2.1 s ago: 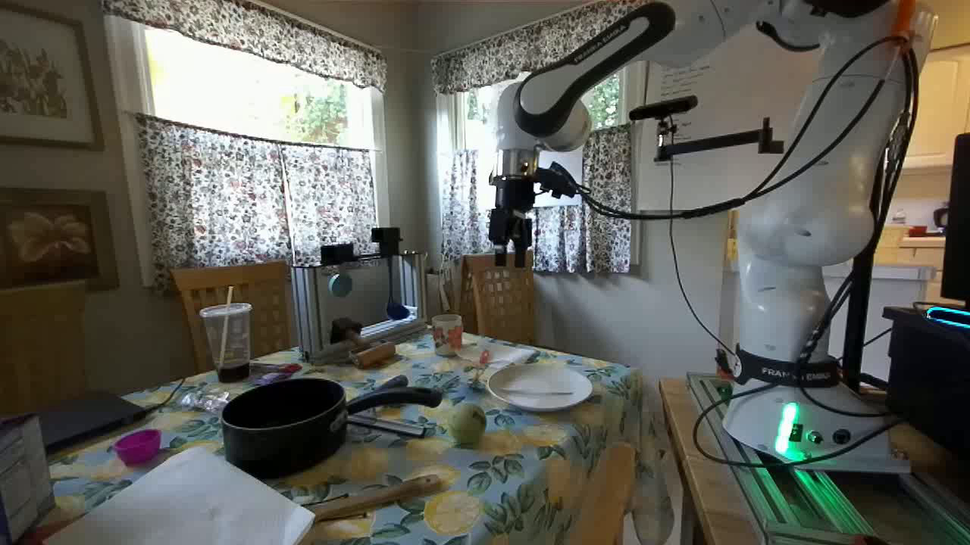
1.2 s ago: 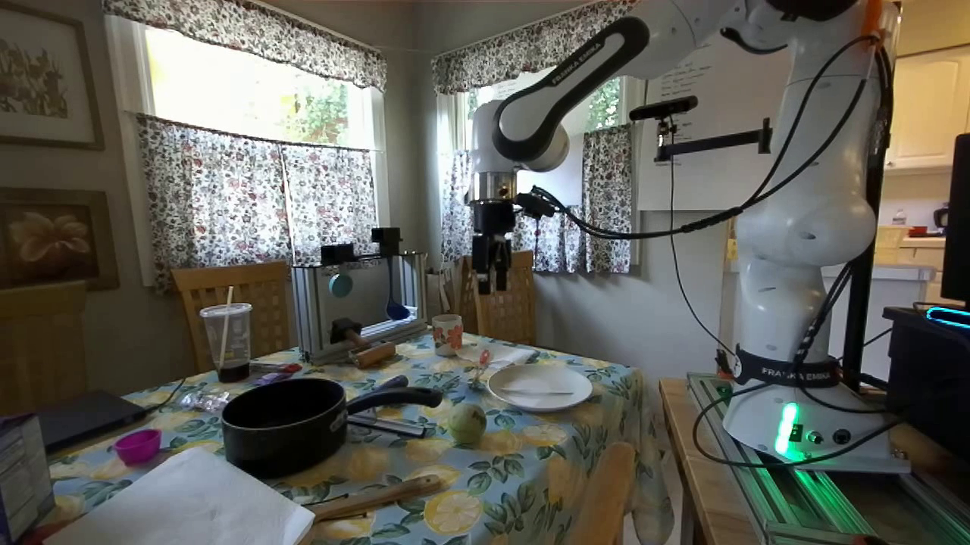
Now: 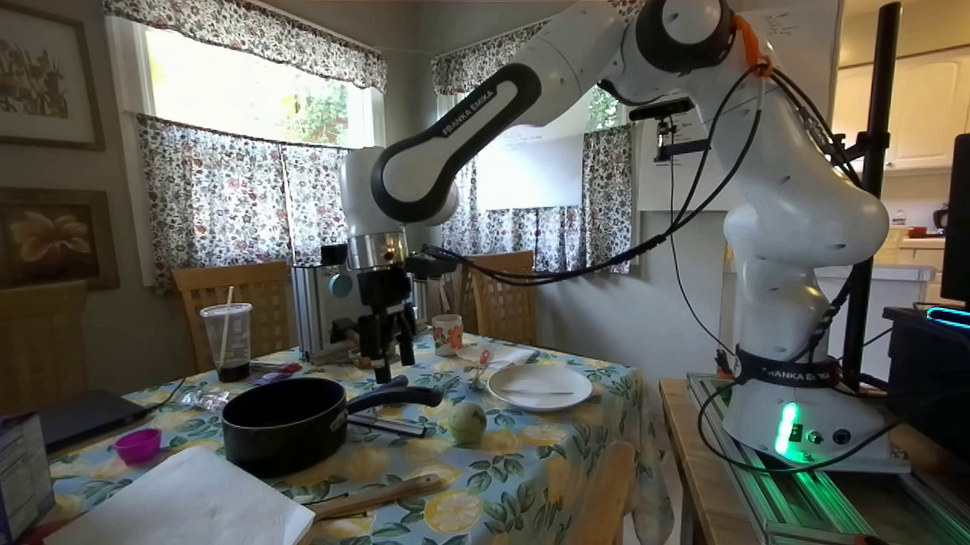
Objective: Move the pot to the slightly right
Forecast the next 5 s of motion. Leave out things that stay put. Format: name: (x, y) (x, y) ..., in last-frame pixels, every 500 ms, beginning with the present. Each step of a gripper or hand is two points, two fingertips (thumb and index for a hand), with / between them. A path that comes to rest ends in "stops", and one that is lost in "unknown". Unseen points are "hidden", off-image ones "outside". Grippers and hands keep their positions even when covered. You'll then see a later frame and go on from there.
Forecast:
black pot: (297, 422) (297, 422) (297, 422) (297, 422) (298, 422) (287, 428) (282, 420) (285, 408) (289, 400) (289, 390) (289, 377)
gripper: (408, 364)/(386, 381) (408, 363)/(384, 380) (400, 367)/(375, 383) (391, 382)/(368, 399) (381, 405)/(366, 418) (367, 408)/(359, 415) (357, 390)/(348, 396) (347, 355)/(337, 360) (346, 350)/(337, 355) (335, 335)/(326, 341) (337, 332)/(328, 339)

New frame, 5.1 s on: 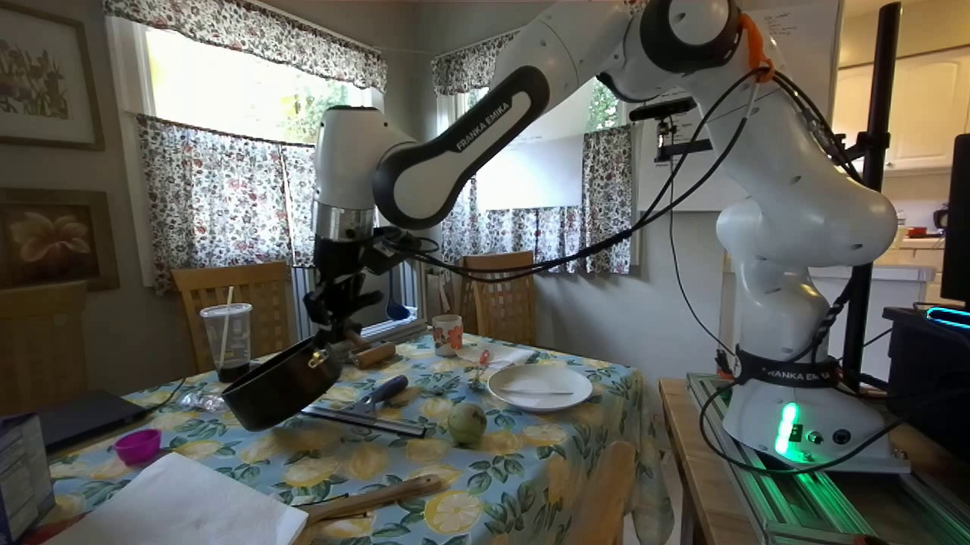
black pot: (289, 375) (299, 353) (329, 333) (349, 333) (354, 341) (355, 360) (350, 363) (350, 365) (342, 373) (330, 379) (325, 381)
human hand: outside (944, 147)/(935, 160) (926, 165)/(918, 181) (916, 182)/(907, 197) (910, 195)/(899, 211) (917, 203)/(906, 219) (923, 210)/(912, 227) (932, 218)/(921, 235) outside outside outside
gripper: (336, 331)/(327, 338) (343, 317)/(334, 324) (373, 302)/(362, 307) (391, 311)/(380, 315) (396, 315)/(387, 319) (396, 333)/(388, 338) (389, 333)/(382, 338) (394, 340)/(387, 345) (399, 361)/(392, 367) (383, 369)/(377, 376) (373, 374)/(366, 381)

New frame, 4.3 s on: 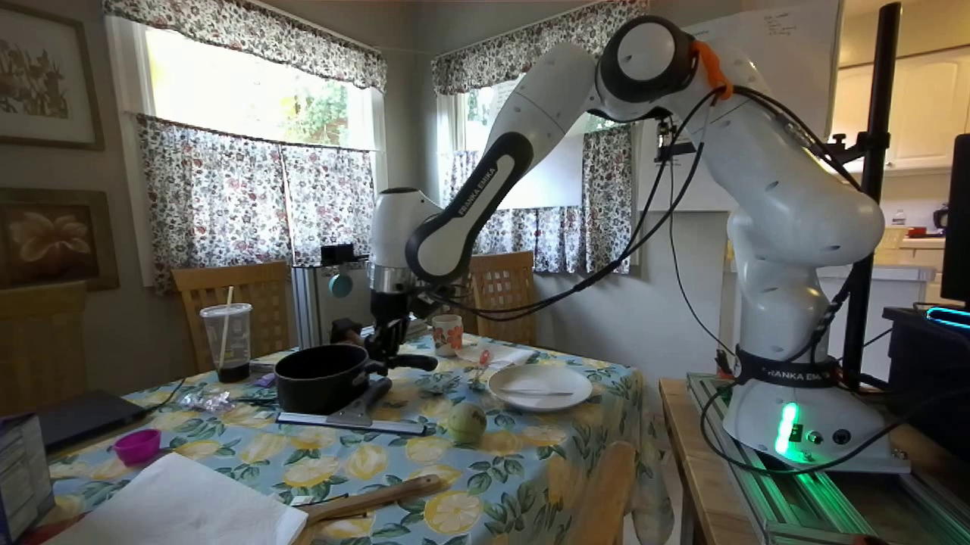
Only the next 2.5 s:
gripper: (389, 367)/(383, 373) (374, 374)/(368, 381) (373, 374)/(366, 380) (378, 371)/(368, 379) (339, 320)/(310, 335) (341, 278)/(290, 283)

